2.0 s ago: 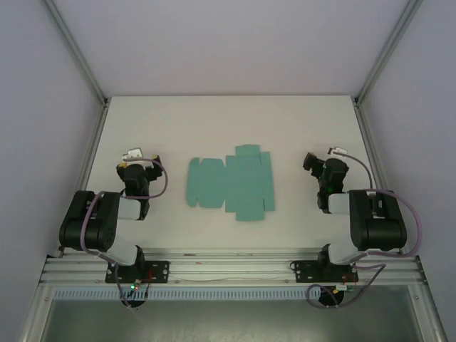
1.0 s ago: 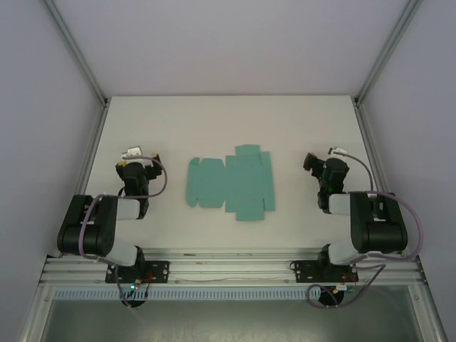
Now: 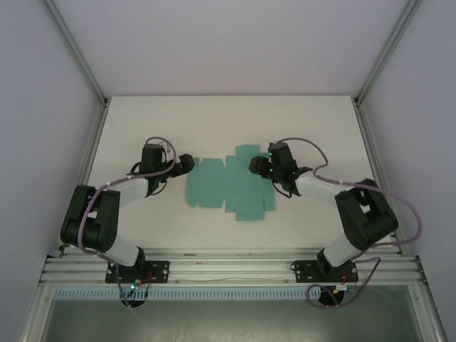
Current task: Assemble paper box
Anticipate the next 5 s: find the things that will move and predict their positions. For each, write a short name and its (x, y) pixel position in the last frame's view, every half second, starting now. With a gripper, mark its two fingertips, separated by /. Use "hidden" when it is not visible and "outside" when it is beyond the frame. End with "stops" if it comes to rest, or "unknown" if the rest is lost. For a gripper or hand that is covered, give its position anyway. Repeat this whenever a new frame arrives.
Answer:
teal paper box blank: (233, 183) (230, 178) (230, 168) (233, 140) (233, 127) (230, 130) (227, 148) (227, 172) (224, 171) (223, 170) (220, 170)
robot's left gripper: (176, 165)/(195, 161) (196, 172)/(207, 168) (208, 166)/(209, 166) (207, 136)/(207, 136) (203, 131)/(203, 131) (203, 132)/(204, 132) (176, 150)/(195, 146) (174, 148)/(194, 143) (198, 134)/(214, 129) (208, 143)/(219, 138) (219, 140)/(222, 138)
robot's right gripper: (249, 165)/(261, 166) (249, 169)/(258, 171) (249, 166)/(261, 168) (269, 140)/(284, 143) (271, 140)/(274, 140) (270, 142)/(270, 142) (261, 146)/(261, 146) (246, 148)/(246, 148) (236, 146)/(236, 146) stops

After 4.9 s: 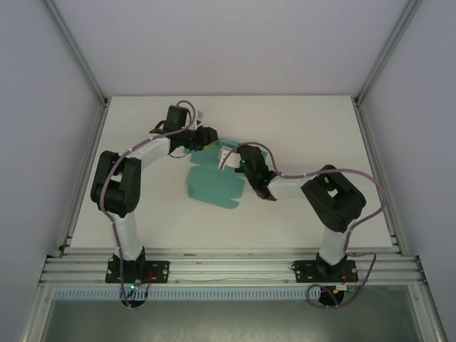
robot's left gripper: (218, 141)/(222, 138) (220, 140)/(224, 138) (183, 149)/(200, 141) (171, 160)/(188, 152) (180, 154)/(195, 149) (192, 150)/(203, 147) (204, 151)/(208, 151) (206, 150)/(206, 150) (205, 154)/(206, 154) (186, 158)/(201, 155) (163, 142)/(184, 137)

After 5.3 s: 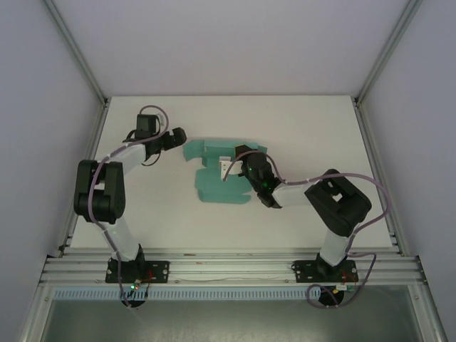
robot's left gripper: (167, 141)/(186, 135) (188, 152)/(201, 151) (196, 156)/(209, 159) (202, 155)/(214, 160) (207, 153)/(218, 159) (209, 153)/(219, 159) (215, 152)/(221, 156) (213, 149)/(223, 154) (216, 146)/(225, 153) (221, 145)/(221, 145) (219, 149)/(219, 150)
robot's right gripper: (232, 147)/(232, 147) (233, 146)/(233, 146) (235, 147)/(235, 147) (236, 147)/(236, 147) (236, 148)/(236, 148) (234, 156)/(234, 156) (235, 155)/(235, 155) (235, 154)/(235, 154) (237, 152)/(237, 152) (236, 149)/(236, 149) (233, 156)/(239, 135)

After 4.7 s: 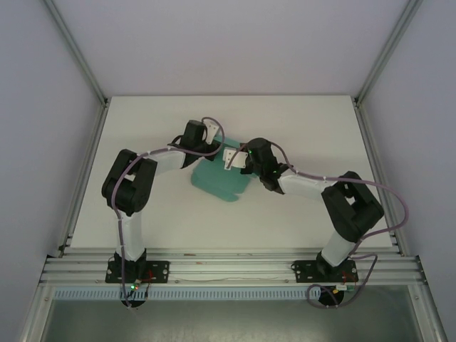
teal paper box blank: (224, 167) (226, 173) (228, 180) (229, 187) (228, 187) (227, 175) (227, 167) stops
robot's left gripper: (220, 145)/(220, 145) (223, 155)/(224, 156) (229, 161)/(230, 162) (223, 164)/(227, 167) (225, 168)/(227, 169) (224, 162)/(226, 163) (225, 154)/(226, 154) (226, 162)/(227, 163) (220, 157)/(225, 157) (225, 154)/(226, 154) (225, 153)/(226, 153)
robot's right gripper: (235, 153)/(235, 147) (235, 148)/(248, 124) (235, 157)/(250, 146) (232, 157)/(244, 150) (232, 159)/(244, 151) (239, 158)/(257, 147) (252, 168)/(266, 160) (252, 162)/(252, 162) stops

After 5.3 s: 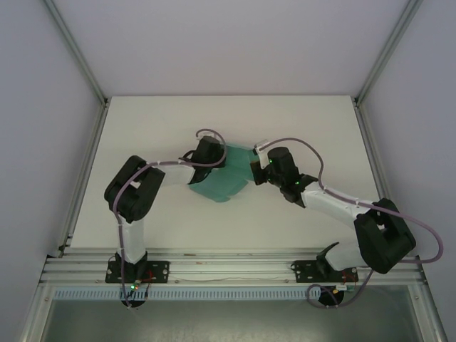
robot's left gripper: (218, 154)/(225, 154) (213, 156)/(224, 155) (218, 157)/(225, 157) (223, 155)/(224, 155) (215, 154)/(216, 154) (211, 151)/(212, 151) (223, 153)/(223, 153) (224, 151)/(225, 151) (219, 150)/(220, 150) (218, 149)/(218, 149) (210, 154)/(211, 154)
robot's right gripper: (249, 163)/(250, 163) (248, 165)/(249, 164) (248, 165)/(249, 164) (249, 164)/(249, 163) (250, 164)/(257, 159) (257, 152)/(276, 142) (256, 151)/(261, 148) (250, 157)/(253, 154) (257, 150)/(277, 136) (258, 133)/(280, 125) (245, 143)/(267, 130)

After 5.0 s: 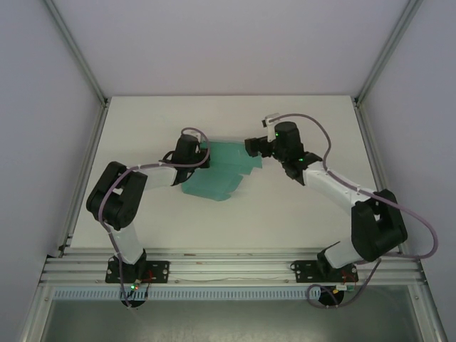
teal paper box blank: (221, 167) (222, 163) (223, 161) stops
robot's right gripper: (246, 143)/(267, 130) (236, 152)/(255, 135) (243, 152)/(265, 137) (262, 162)/(286, 152) (256, 161)/(280, 153) (243, 152)/(265, 143) (239, 152)/(262, 142) (256, 136)/(283, 129) (243, 138)/(266, 128) (235, 144)/(255, 134) (260, 142)/(279, 134)

